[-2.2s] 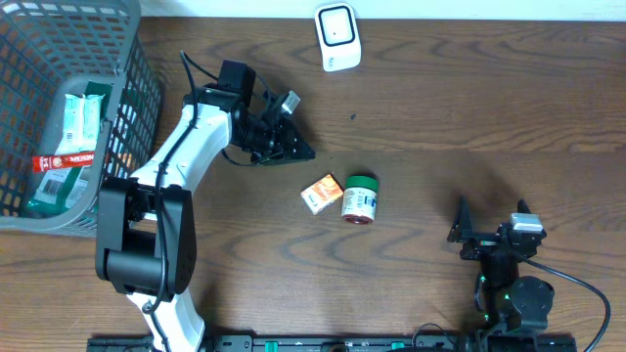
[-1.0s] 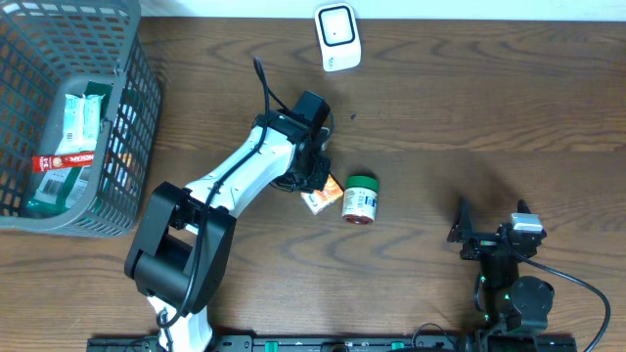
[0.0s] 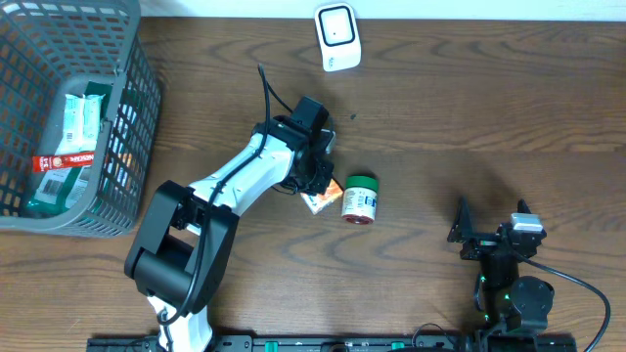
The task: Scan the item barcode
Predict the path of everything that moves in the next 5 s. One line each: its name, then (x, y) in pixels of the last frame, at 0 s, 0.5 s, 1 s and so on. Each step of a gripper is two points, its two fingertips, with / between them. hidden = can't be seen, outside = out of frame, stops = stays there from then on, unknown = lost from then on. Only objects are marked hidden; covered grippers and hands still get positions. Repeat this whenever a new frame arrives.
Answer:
small orange box: (322, 194) (321, 193) (322, 194) (322, 194) hidden hidden (296, 181) (289, 176) hidden hidden hidden
robot's left gripper: (316, 187)/(319, 188) (287, 171)/(290, 171) (312, 188)/(315, 188) (324, 204)/(326, 205) (326, 216)/(329, 217) (328, 199)/(330, 200) (318, 182)/(320, 183) (302, 166)/(317, 169) (295, 164)/(315, 170) (293, 167)/(312, 174) (293, 167)/(311, 174)

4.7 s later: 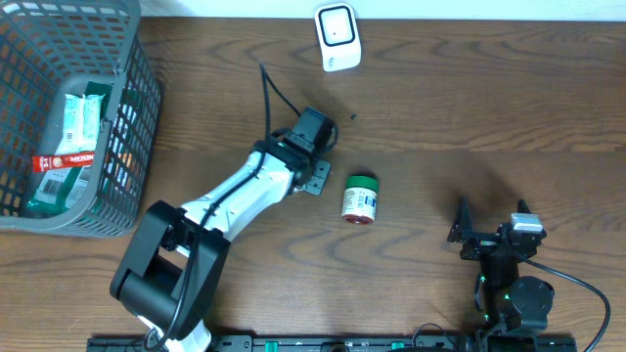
small orange box: hidden hidden hidden hidden hidden hidden hidden (292, 172) hidden hidden (332, 168)
robot's left gripper: (298, 169)/(316, 177) (291, 171)/(309, 178) (291, 173)/(306, 178) (291, 173)/(303, 178) (290, 175)/(301, 178) (290, 176)/(305, 182) (290, 180)/(301, 184) (296, 180)/(297, 181) (307, 149)/(309, 149) (313, 160)/(315, 160) (330, 165)/(331, 164)

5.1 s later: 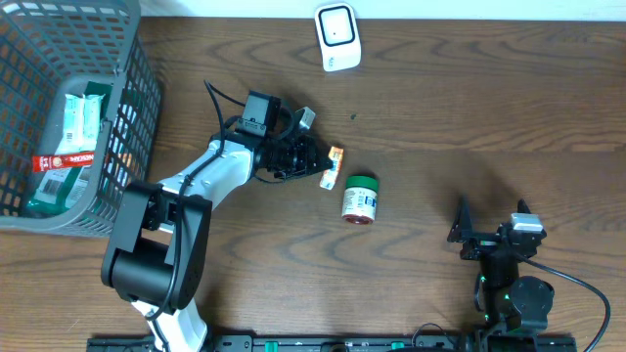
small orange box: (332, 168) (332, 174) (333, 179) stops
robot's left gripper: (329, 165)/(331, 165) (327, 174)/(328, 173) (328, 175)/(331, 175) (326, 176)/(333, 174) (318, 161)/(327, 159) (265, 138)/(283, 136) (128, 93)/(158, 80) (59, 129)/(85, 104) (59, 167)/(90, 137) (89, 176)/(121, 152) (98, 175)/(132, 156)

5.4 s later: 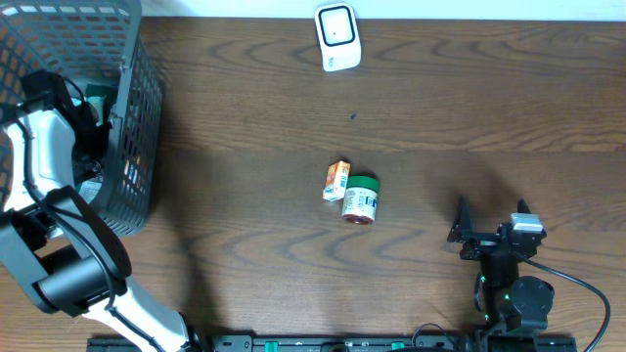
small orange box: (128, 170) (130, 169) hidden hidden hidden hidden (211, 163) (241, 173) (278, 186) (300, 194) (301, 194)
robot's left gripper: (98, 173)/(137, 153) (106, 167)/(143, 153) (112, 165)/(143, 155) (119, 169)/(144, 160) (126, 161)/(131, 159) (45, 106)/(51, 102) (172, 141)/(178, 139) (289, 171)/(295, 171) (297, 178)/(303, 179) (291, 184)/(309, 185) (286, 175)/(315, 177)

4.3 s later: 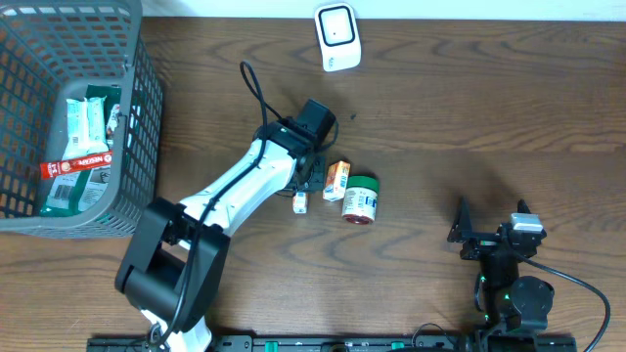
robot's left gripper: (296, 182)/(305, 183) (287, 183)/(314, 185) (309, 158)/(313, 158) (340, 169)/(341, 169) (342, 176)/(344, 177) (344, 174)/(346, 174) (343, 175)/(345, 175) (338, 178)/(339, 179) (332, 176)/(334, 177) (328, 173)/(339, 174) (305, 155)/(320, 156)

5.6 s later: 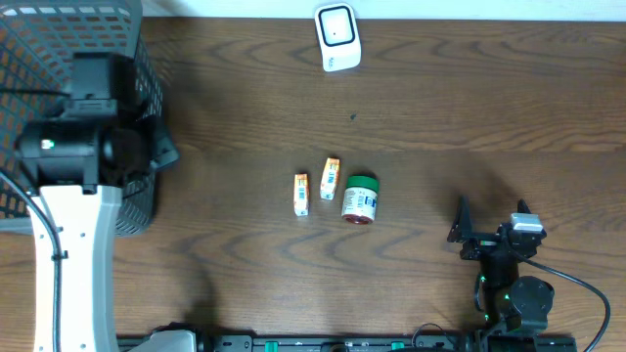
mint green packet: hidden hidden (81, 128) (81, 128) (81, 128) (81, 128) (80, 128) (80, 128) (55, 100) (41, 67) (121, 86)
robot's left gripper: (139, 161)/(157, 153) (122, 175)/(140, 166) (107, 114)/(138, 97) (10, 124)/(43, 83) (33, 138)/(56, 107) (14, 114)/(56, 87) (62, 136)/(103, 117) (72, 131)/(97, 120) (71, 117)/(79, 113) (3, 56)/(15, 50) (168, 111)/(181, 108)

